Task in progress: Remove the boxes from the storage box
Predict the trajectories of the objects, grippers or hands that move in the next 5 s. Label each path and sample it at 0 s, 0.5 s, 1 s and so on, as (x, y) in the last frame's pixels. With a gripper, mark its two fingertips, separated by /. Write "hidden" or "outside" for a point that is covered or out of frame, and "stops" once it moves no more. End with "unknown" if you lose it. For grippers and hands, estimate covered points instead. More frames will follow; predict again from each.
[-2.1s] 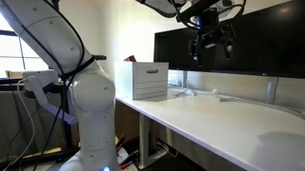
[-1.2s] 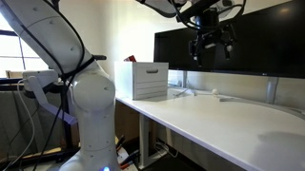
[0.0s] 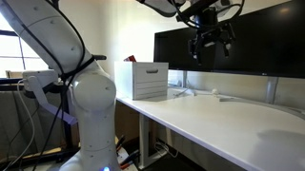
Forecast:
gripper: (226, 57)/(202, 64) (204, 51)/(188, 59) (193, 49)/(180, 56) (177, 41)/(165, 47) (154, 42)/(143, 46) (153, 52)/(142, 55) (152, 59)/(143, 61) (150, 63)/(141, 63) (148, 62)/(139, 62) (145, 63)/(136, 61) (143, 64)/(133, 62)

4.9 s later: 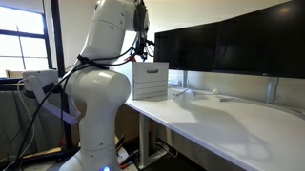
small white box: hidden hidden hidden hidden (144, 67) (145, 65) (148, 60) (152, 54) (156, 47) (162, 45) (171, 49)
gripper: (142, 64)/(133, 62) (145, 65)/(135, 63) (144, 68)/(135, 67) (144, 67)/(138, 67) (144, 66)/(138, 66) (145, 63)/(139, 63) (147, 58)/(142, 59) (152, 53)/(146, 54) (157, 47)/(151, 48) (165, 44)/(158, 45) (176, 43)/(167, 46)

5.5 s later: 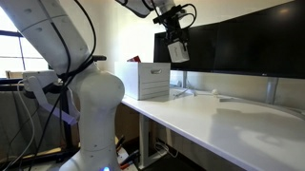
small white box: (178, 52) (200, 58) (213, 72) (223, 86) (230, 100) (236, 111) (233, 117) (232, 119) stops
gripper: (186, 51)/(177, 55) (209, 55)/(198, 60) (223, 69)/(211, 72) (234, 82)/(221, 84) (240, 97)/(227, 98) (247, 109)/(232, 108) (245, 113)/(228, 113) (245, 107)/(222, 107) (241, 95)/(220, 97) (228, 82)/(208, 86) (214, 68)/(195, 72)

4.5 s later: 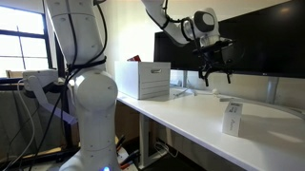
gripper: (229, 83)/(209, 86) (215, 70)/(196, 73) (202, 55)/(185, 59) (184, 49)/(170, 54) (173, 47)/(160, 51) (165, 44)/(152, 47) (166, 41)/(153, 44) (160, 43)/(148, 45) (143, 42)/(131, 42) (134, 48)/(122, 49) (133, 51)/(122, 54)

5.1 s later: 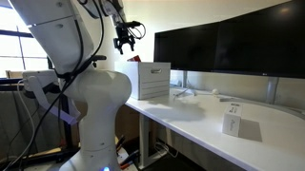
small red box: (136, 64) (137, 64) (142, 64) (143, 66) (142, 66) (142, 66) (142, 66) (142, 66) (140, 65) stops
gripper: (133, 51)/(123, 54) (140, 56)/(132, 60) (146, 62)/(140, 66) (145, 62)/(140, 64) (143, 62)/(139, 64) (141, 60)/(135, 63) (140, 60)/(135, 63) (139, 60)/(137, 61) (133, 60)/(133, 60) (130, 61)/(129, 61) (135, 59)/(130, 60)

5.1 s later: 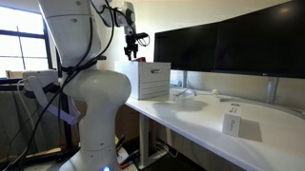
small red box: (140, 66) (140, 66) (141, 65) (141, 65) (140, 64) (138, 64) (139, 60) (143, 53) (151, 44) (160, 43) (161, 51)
gripper: (135, 58)/(131, 60) (141, 55)/(135, 58) (145, 62)/(139, 65) (144, 65)/(140, 67) (141, 65)/(138, 66) (140, 65)/(137, 66) (140, 60)/(137, 61) (144, 52)/(141, 53) (153, 43)/(148, 45) (164, 41)/(159, 43) (166, 48)/(160, 50)

